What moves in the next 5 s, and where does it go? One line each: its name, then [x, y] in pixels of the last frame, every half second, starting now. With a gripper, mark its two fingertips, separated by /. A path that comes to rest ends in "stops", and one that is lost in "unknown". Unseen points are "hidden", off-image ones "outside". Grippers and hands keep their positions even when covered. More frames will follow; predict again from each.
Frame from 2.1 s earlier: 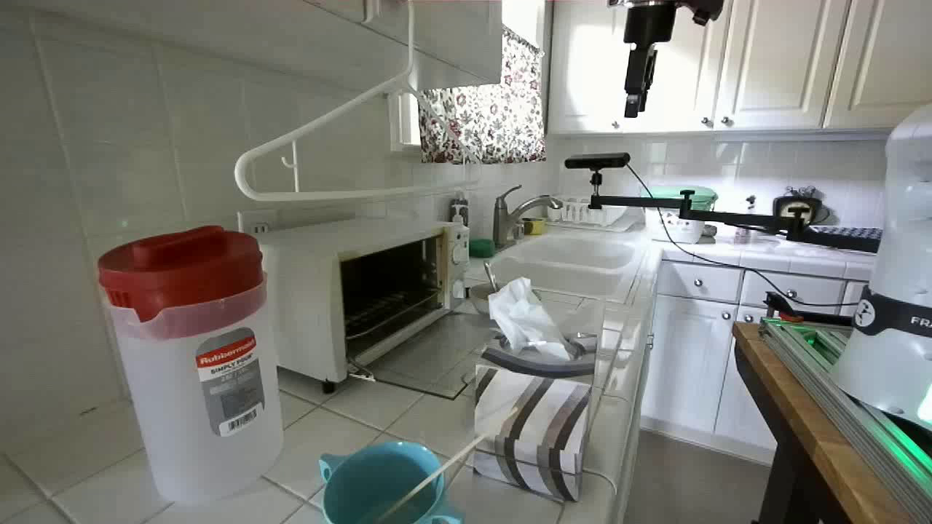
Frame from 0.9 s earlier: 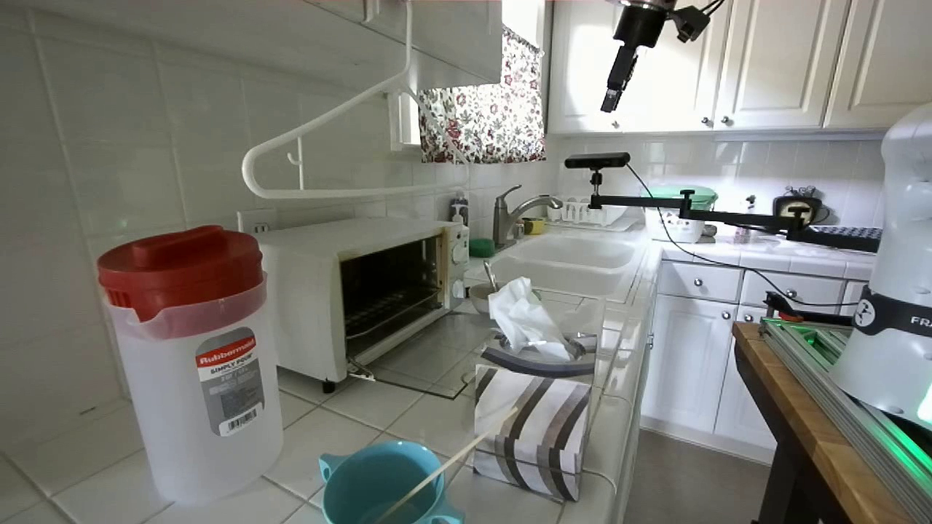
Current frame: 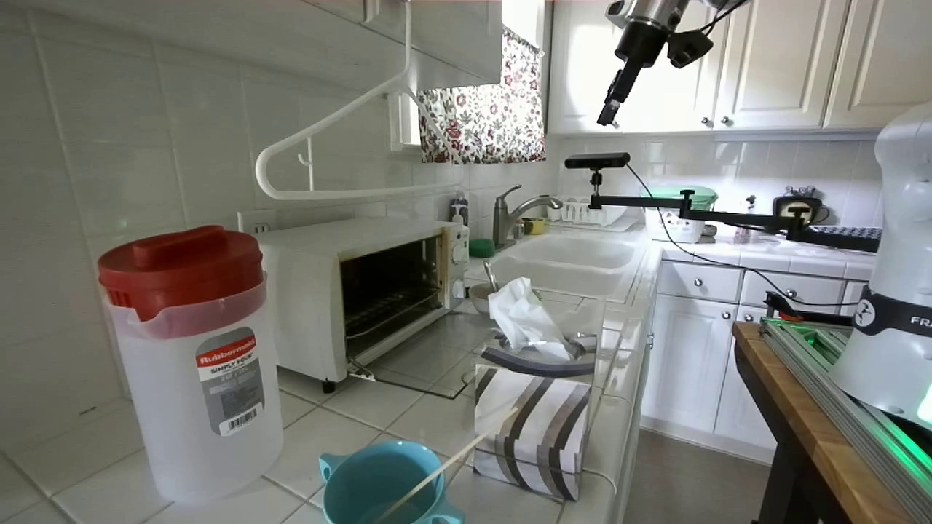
gripper: [601, 126]/[606, 126] [616, 172]/[620, 174] [612, 181]/[612, 188] [607, 177]/[607, 185] [590, 163]/[593, 170] [579, 186]/[581, 192] [572, 204]/[566, 212] [581, 213]/[571, 222] [572, 221]/[550, 228] [559, 222]/[534, 228] [561, 228]/[536, 233]

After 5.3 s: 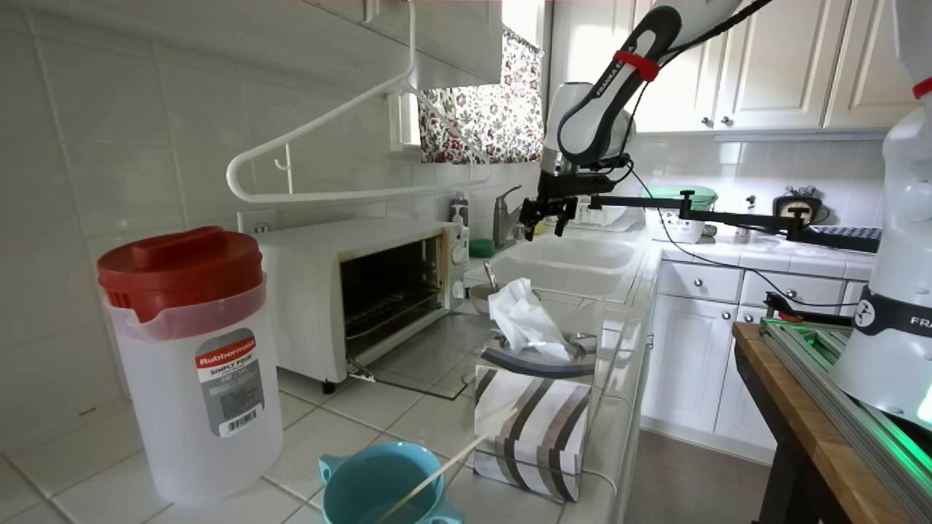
gripper: [557, 234]/[530, 239] [536, 236]/[507, 238] [525, 239]/[496, 241] [521, 244]/[491, 246] [505, 250]/[474, 249] [506, 261]/[474, 261] [504, 270]/[473, 270] [498, 273]/[476, 273] [489, 275]/[482, 275] [485, 273]/[479, 273] [475, 254]/[469, 254]

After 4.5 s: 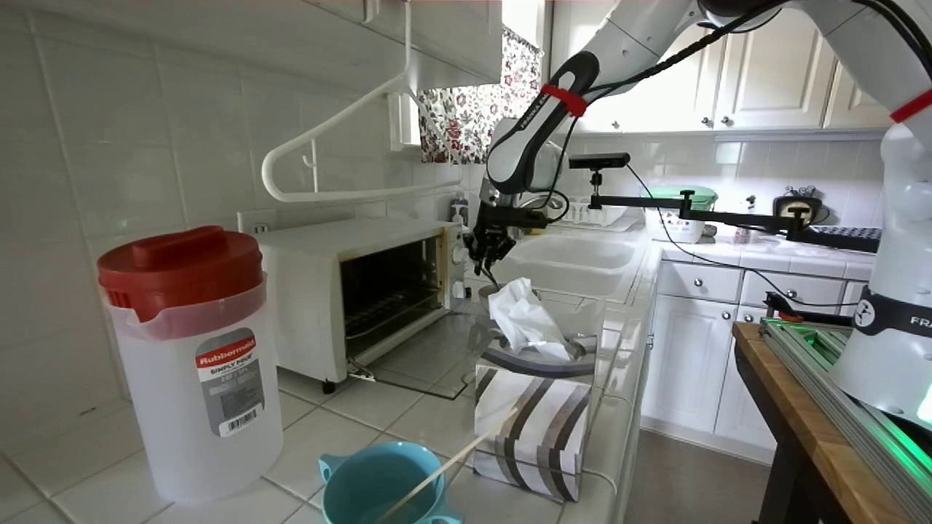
metal spoon: [495, 284] [486, 270] [484, 269] [482, 268] [485, 265] [491, 267] [494, 269] [496, 270] stops
gripper: [485, 273]/[478, 273] [475, 253]/[468, 253] [468, 250]/[462, 251] [464, 243]/[458, 243] [467, 238]/[461, 239] [472, 240]/[466, 241] [476, 234]/[470, 235] [477, 237]/[471, 238] [480, 242]/[474, 243] stops

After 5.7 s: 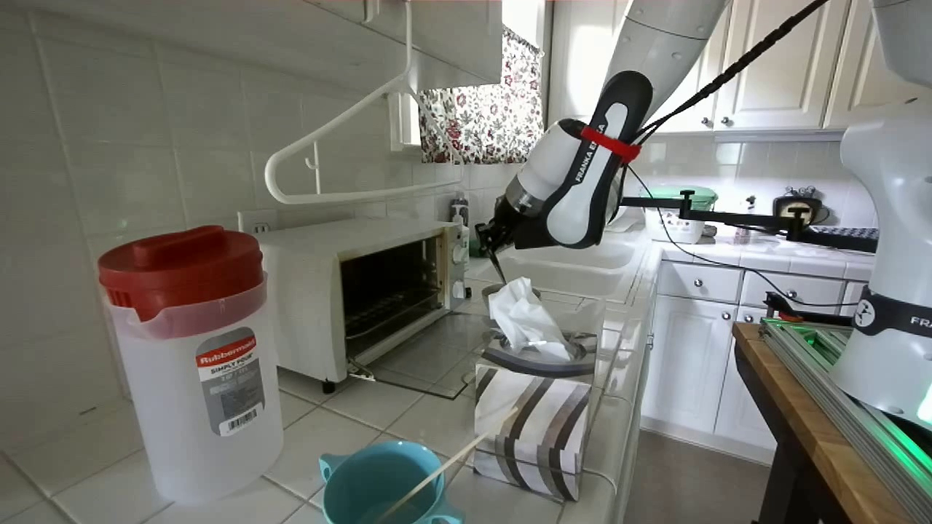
gripper: [487, 251]/[481, 252] [495, 257]/[489, 258] [504, 259]/[497, 259] [503, 260]/[497, 260] [501, 261]/[494, 261] [499, 261]/[492, 260] [508, 257]/[485, 254] [528, 262]/[495, 262] [529, 265]/[496, 268] [522, 270]/[492, 273] [517, 272]/[491, 274]

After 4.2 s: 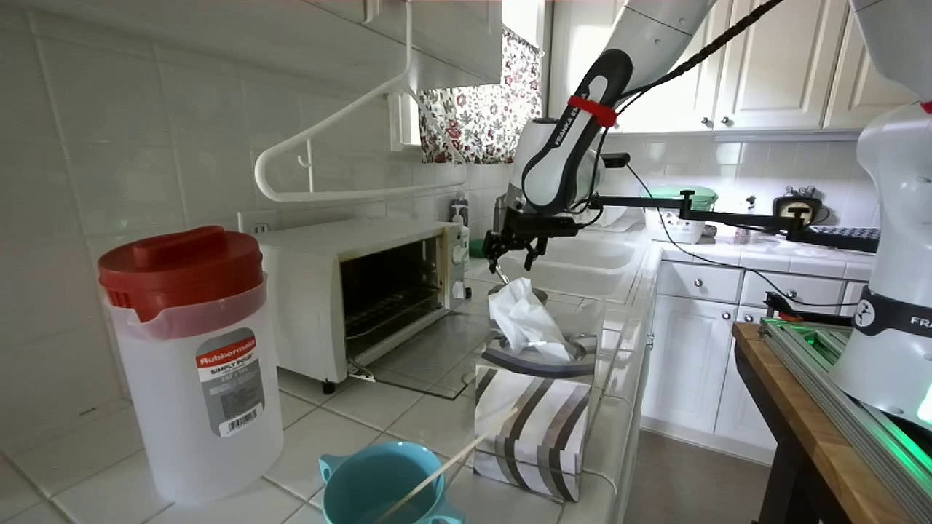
metal spoon: [508, 284] [508, 284] [508, 284] [508, 284] [507, 285] [505, 282] [502, 278] [498, 273] stops
gripper: [526, 267]/[494, 270] [519, 271]/[492, 274] [518, 271]/[488, 273] [509, 272]/[482, 273] [498, 279]/[490, 279] [496, 278]/[490, 278] [492, 262]/[486, 263] [483, 252]/[476, 253] stops

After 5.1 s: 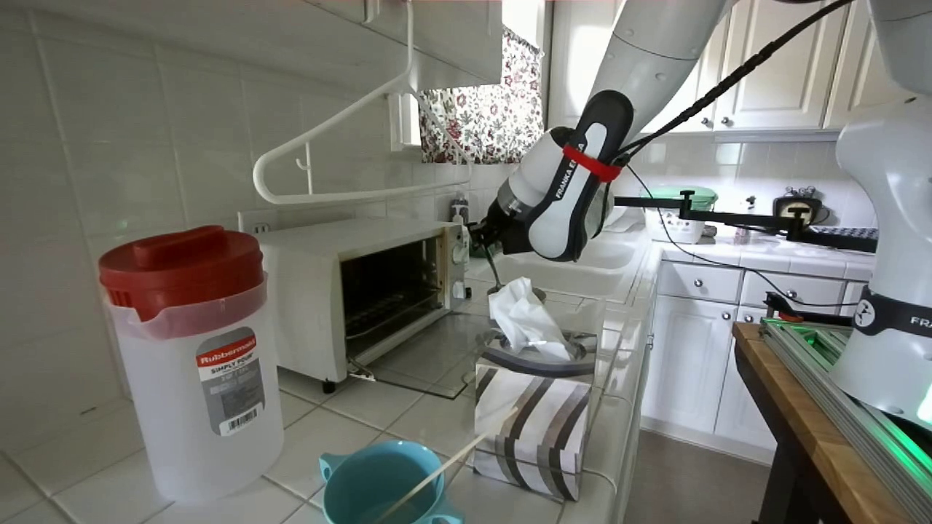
metal spoon: [495, 272] [496, 275] [501, 278] [504, 279] [506, 280] [508, 281] [509, 280] [509, 279] [511, 275] [515, 267] [518, 259]
gripper: [480, 246]/[474, 247] [481, 247]/[474, 248] [486, 252]/[480, 253] [489, 255]/[483, 257] [492, 257]/[485, 259] [497, 258]/[490, 259] [499, 258]/[492, 259] [500, 259]/[493, 259] [498, 250]/[491, 250] [503, 248]/[496, 248] [511, 235]/[505, 234]

